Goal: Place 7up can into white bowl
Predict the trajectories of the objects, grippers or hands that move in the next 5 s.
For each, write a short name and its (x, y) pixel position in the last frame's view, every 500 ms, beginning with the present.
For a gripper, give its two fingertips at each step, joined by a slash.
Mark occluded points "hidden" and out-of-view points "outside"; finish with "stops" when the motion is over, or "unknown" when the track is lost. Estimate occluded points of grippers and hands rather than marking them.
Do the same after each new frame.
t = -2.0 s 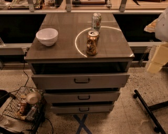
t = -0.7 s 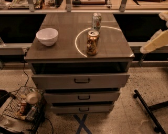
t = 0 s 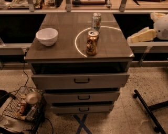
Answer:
robot gripper: (128, 40)/(152, 15) (125, 39)/(148, 16) (120, 36)/(144, 15) (110, 29)/(130, 14) (103, 26)/(122, 13) (97, 24)/(116, 12) (91, 23)/(109, 12) (89, 23)/(103, 14) (90, 21)/(96, 16) (90, 21)/(93, 17) (89, 21)/(92, 18)

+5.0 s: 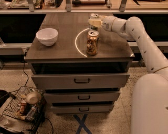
silver and green 7up can: (94, 23) (93, 20) (93, 12) (84, 9) (75, 6) (65, 8) (54, 12) (48, 14) (46, 16) (47, 19) (49, 22)
robot gripper: (89, 21)/(92, 18) (88, 17)/(92, 13) (87, 9)/(91, 5) (78, 5)/(82, 2) (68, 2)/(72, 0) (57, 4)/(62, 1) (46, 8)/(51, 3) (41, 11)/(45, 6) (39, 14)/(43, 8) (41, 17)/(45, 11) (43, 20)/(47, 14)

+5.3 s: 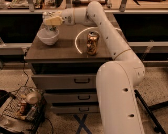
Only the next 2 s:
silver and green 7up can: (50, 24) (49, 25) (49, 26) (49, 27) (48, 31)
robot gripper: (44, 21)/(48, 15) (44, 23)/(48, 17) (43, 24)/(48, 18) (43, 24)/(48, 17) (42, 27)/(52, 16)

